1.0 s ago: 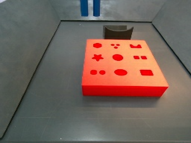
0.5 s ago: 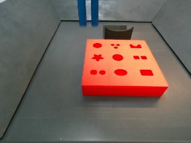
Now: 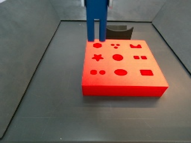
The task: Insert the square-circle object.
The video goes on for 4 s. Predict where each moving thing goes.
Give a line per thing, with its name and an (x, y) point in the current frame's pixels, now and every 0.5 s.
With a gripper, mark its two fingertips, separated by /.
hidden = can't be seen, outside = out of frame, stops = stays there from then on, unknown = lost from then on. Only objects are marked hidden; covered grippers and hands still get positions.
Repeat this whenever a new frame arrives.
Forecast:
blue two-pronged peg: (97, 18) (105, 33) (113, 45) (110, 50) (103, 52) (100, 54) (100, 57) (99, 58) (99, 66)
gripper: (106, 5)/(86, 5) (114, 25)/(96, 25) (121, 40)/(105, 40) (117, 45)/(102, 45) (110, 46)/(95, 47) (107, 48)/(92, 49) (107, 52)/(92, 52) (107, 53)/(92, 53) (106, 61)/(92, 61)

